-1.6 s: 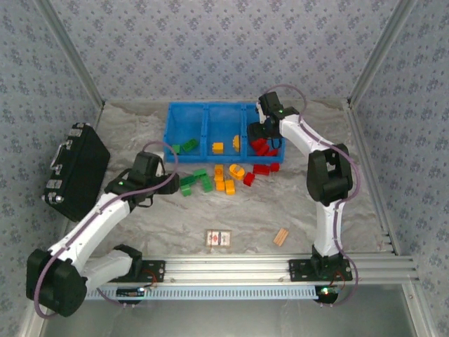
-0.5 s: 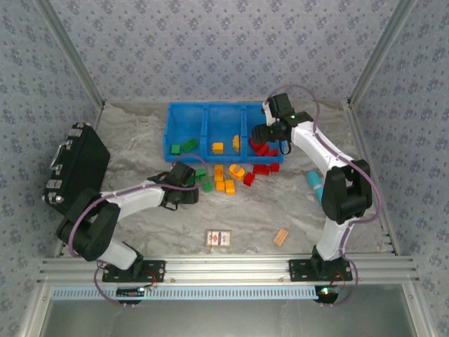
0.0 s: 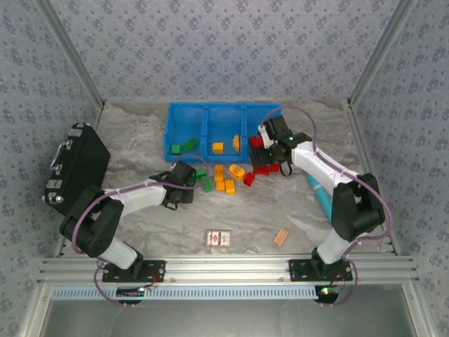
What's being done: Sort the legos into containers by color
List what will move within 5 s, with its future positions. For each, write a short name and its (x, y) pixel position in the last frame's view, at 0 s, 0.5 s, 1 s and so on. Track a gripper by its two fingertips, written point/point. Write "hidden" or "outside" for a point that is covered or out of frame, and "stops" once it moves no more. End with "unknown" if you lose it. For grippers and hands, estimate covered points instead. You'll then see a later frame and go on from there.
yellow rectangular brick: (230, 187) hidden hidden hidden hidden hidden hidden hidden hidden hidden (226, 143)
robot's left gripper: (180, 195)/(188, 195) (177, 173)/(186, 174) (171, 138)/(180, 138) (178, 136)/(186, 136) (181, 138)/(191, 138) (176, 125)/(188, 125) (159, 136)/(174, 137) (145, 157)/(163, 159) (146, 175)/(165, 178) (157, 186)/(175, 189) (167, 181)/(185, 188)
robot's right gripper: (256, 160)/(274, 155) (231, 183)/(247, 176) (225, 190)/(241, 183) (228, 191)/(242, 184) (228, 188)/(237, 184) (228, 187)/(235, 184) (225, 185)/(231, 182) (214, 152)/(220, 150) (219, 139)/(225, 137) (223, 133)/(230, 131) (220, 133)/(230, 130)

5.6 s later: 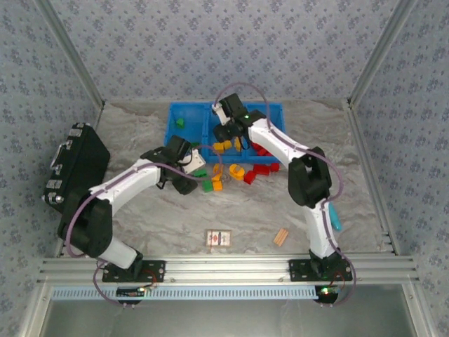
robot's left gripper: (179, 170)/(191, 185) (184, 176)/(193, 192) (185, 181)/(192, 193) (188, 187)/(192, 194) (183, 173)/(188, 180) (169, 132)/(177, 138) (173, 132)/(181, 137) (172, 130)/(183, 137) (152, 107)/(178, 117) (140, 122)/(168, 131) (140, 125)/(167, 135)
robot's right gripper: (220, 133)/(230, 128) (243, 120)/(254, 115) (250, 124)/(262, 119) (256, 123)/(268, 118) (279, 141)/(294, 139) (273, 172)/(286, 172) (255, 179)/(268, 178) (249, 172)/(264, 174) (247, 173)/(264, 179) (247, 171)/(266, 178) (247, 172)/(260, 177)

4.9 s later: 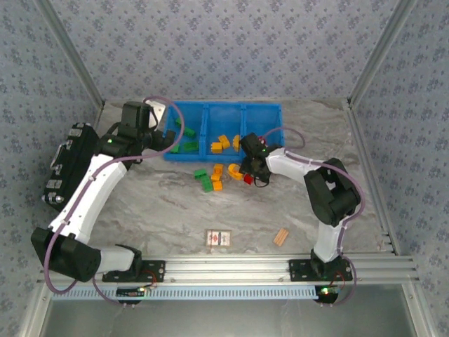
red brick: (250, 178) (254, 181) (257, 184) hidden (256, 145) (254, 144) (253, 144) (252, 143) (253, 143) (253, 143) hidden
green rectangular brick: (207, 184) (207, 184) (207, 184) (207, 184) (207, 184) (207, 184) hidden hidden (206, 185) (202, 187) (197, 190)
robot's left gripper: (140, 125)/(167, 134) (139, 126)/(167, 135) (139, 126)/(167, 135) (142, 139)/(170, 145) (155, 180)/(179, 178) (174, 194)/(195, 189) (193, 189)/(214, 185) (193, 188)/(212, 185) (192, 185)/(209, 182) (194, 186)/(204, 185) (193, 189)/(200, 188)
robot's right gripper: (246, 171)/(260, 176) (251, 177)/(260, 180) (257, 178)/(264, 180) (259, 138)/(267, 140) (252, 136)/(263, 137) (250, 134)/(265, 135) (250, 133)/(268, 133) (253, 139)/(270, 140) (254, 138)/(270, 140) (253, 137)/(270, 139) (249, 135)/(265, 135)

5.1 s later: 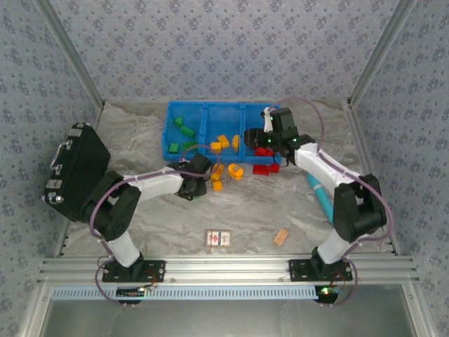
green rectangular brick: (196, 190) hidden hidden hidden hidden hidden hidden (184, 132) stops
robot's left gripper: (191, 191)/(198, 190) (182, 161)/(189, 160) (157, 141)/(164, 139) (161, 135)/(167, 133) (165, 132)/(172, 131) (174, 127)/(181, 126) (181, 125)/(187, 124) (180, 122)/(193, 122) (175, 114)/(191, 112) (164, 141)/(181, 141) (179, 164)/(195, 163)
robot's right gripper: (247, 136)/(264, 136) (237, 174)/(253, 167) (234, 181)/(250, 173) (230, 180)/(246, 171) (232, 179)/(249, 170) (233, 175)/(250, 167) (231, 171)/(246, 163) (233, 170)/(243, 165) (232, 172)/(240, 168) (222, 160)/(230, 154) (218, 138)/(226, 133)

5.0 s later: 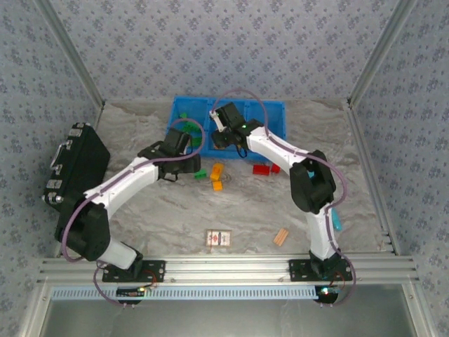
short green brick: (200, 173) hidden hidden hidden hidden hidden hidden hidden hidden hidden (192, 133)
robot's left gripper: (178, 164)/(195, 163) (189, 174)/(205, 174) (190, 175)/(206, 175) (193, 172)/(209, 172) (194, 172)/(208, 172) (195, 172)/(206, 172) (186, 161)/(197, 160) (172, 128)/(183, 127) (176, 125)/(189, 124) (174, 124)/(190, 123) (174, 122)/(190, 121)
robot's right gripper: (218, 138)/(226, 133) (214, 139)/(227, 133) (215, 147)/(228, 140) (215, 147)/(228, 140) (215, 147)/(228, 140) (224, 146)/(238, 138) (260, 170)/(278, 166) (256, 179)/(274, 177) (254, 176)/(272, 176) (252, 172)/(270, 172) (252, 170)/(269, 170)

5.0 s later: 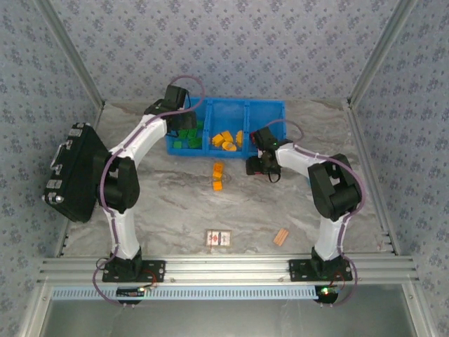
long red brick: (261, 169) hidden hidden hidden (263, 145) (260, 145) (253, 145) stops
robot's left gripper: (174, 122)/(190, 121) (173, 125)/(189, 124) (171, 126)/(188, 125) (166, 136)/(184, 135) (150, 155)/(169, 156) (151, 160)/(171, 161) (154, 160)/(173, 161) (161, 165)/(179, 166) (173, 173)/(190, 174) (176, 174)/(192, 175) (190, 170)/(207, 172)
robot's right gripper: (252, 170)/(268, 170) (251, 168)/(265, 167) (252, 163)/(265, 162) (254, 141)/(267, 140) (254, 138)/(270, 137) (255, 138)/(271, 136) (265, 165)/(281, 162) (271, 173)/(286, 171) (269, 165)/(283, 163) (272, 165)/(281, 164) (273, 166)/(280, 164)

